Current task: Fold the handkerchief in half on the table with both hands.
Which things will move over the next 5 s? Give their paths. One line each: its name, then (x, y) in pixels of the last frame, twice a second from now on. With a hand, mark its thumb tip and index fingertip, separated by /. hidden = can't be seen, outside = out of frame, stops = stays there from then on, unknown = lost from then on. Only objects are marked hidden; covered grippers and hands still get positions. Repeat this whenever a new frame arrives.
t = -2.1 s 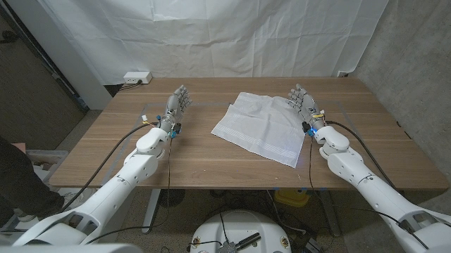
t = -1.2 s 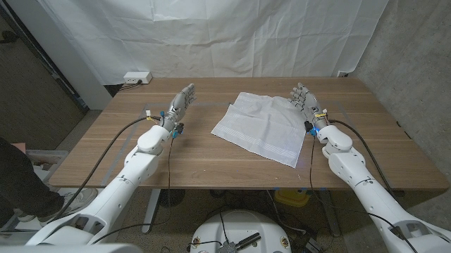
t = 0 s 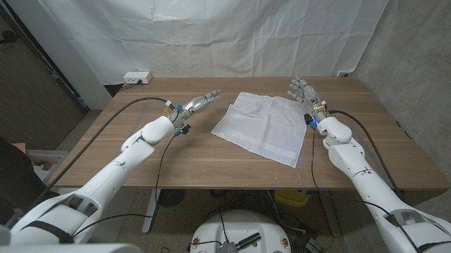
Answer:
left robot hand: (218, 98)/(220, 91) (225, 106)/(226, 98) (228, 115)/(231, 106) (224, 121)/(232, 112) (224, 125)/(231, 118) (226, 129)/(231, 124) stops
right robot hand: (296, 77)/(292, 81) (295, 74)/(292, 79) (294, 74)/(293, 81) (295, 77)/(295, 84) (295, 79)/(298, 86) (297, 82)/(301, 88) (299, 87)/(304, 92) (299, 92)/(304, 96) (298, 96)/(303, 99) (297, 100)/(302, 103) (297, 104)/(302, 104)

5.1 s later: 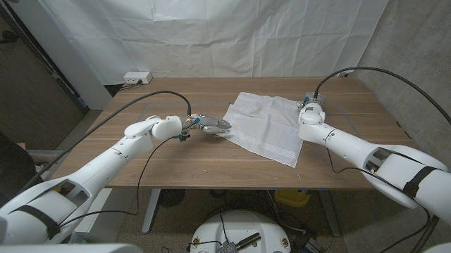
right robot hand: (297, 104)/(302, 104) (297, 106)/(301, 104) (298, 107)/(300, 103) (297, 106)/(298, 102) (295, 103)/(297, 100) (292, 98)/(295, 95) (288, 94)/(291, 92) (281, 92)/(285, 89) (275, 90)/(278, 88) (268, 87)/(272, 85) (262, 85)/(266, 83)

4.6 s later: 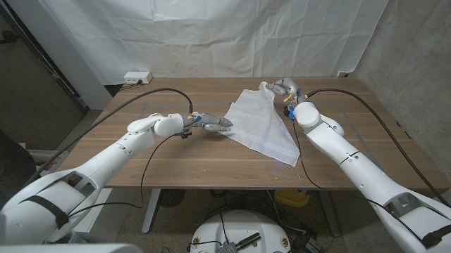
white handkerchief: (258, 125) (257, 126) (256, 127) (255, 128) (254, 130) (253, 131) stops
left robot hand: (230, 129)/(233, 125) (229, 130)/(233, 125) (229, 130)/(232, 126) (229, 131)/(232, 126) (228, 131)/(232, 127) (228, 132)/(232, 127) (228, 132)/(232, 127) (227, 132)/(230, 128) (223, 130)/(226, 126) (218, 125)/(221, 117) (214, 119)/(215, 109)
right robot hand: (266, 86)/(270, 84) (261, 85)/(264, 83) (255, 85)/(259, 83) (248, 92)/(252, 89) (241, 99)/(245, 97) (235, 108)/(239, 106) (230, 115)/(234, 113) (228, 119)/(231, 116) (228, 118)/(229, 115) (228, 119)/(229, 113) (228, 119)/(229, 111)

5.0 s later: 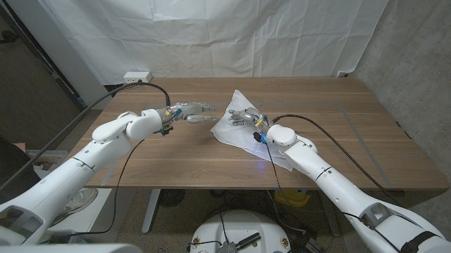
left robot hand: (214, 119)/(215, 109) (216, 117)/(215, 107) (218, 116)/(216, 106) (218, 117)/(218, 107) (219, 117)/(218, 107) (219, 116)/(218, 106) (218, 116)/(218, 106) (218, 115)/(217, 106) (215, 110)/(214, 101) (207, 99)/(207, 90) (199, 87)/(199, 78)
right robot hand: (228, 119)/(229, 111) (236, 111)/(236, 104) (243, 103)/(243, 98) (242, 105)/(240, 100) (242, 109)/(238, 104) (244, 114)/(240, 108) (247, 117)/(242, 110) (247, 111)/(243, 103) (250, 102)/(247, 96) (259, 91)/(254, 90) (268, 80)/(261, 84)

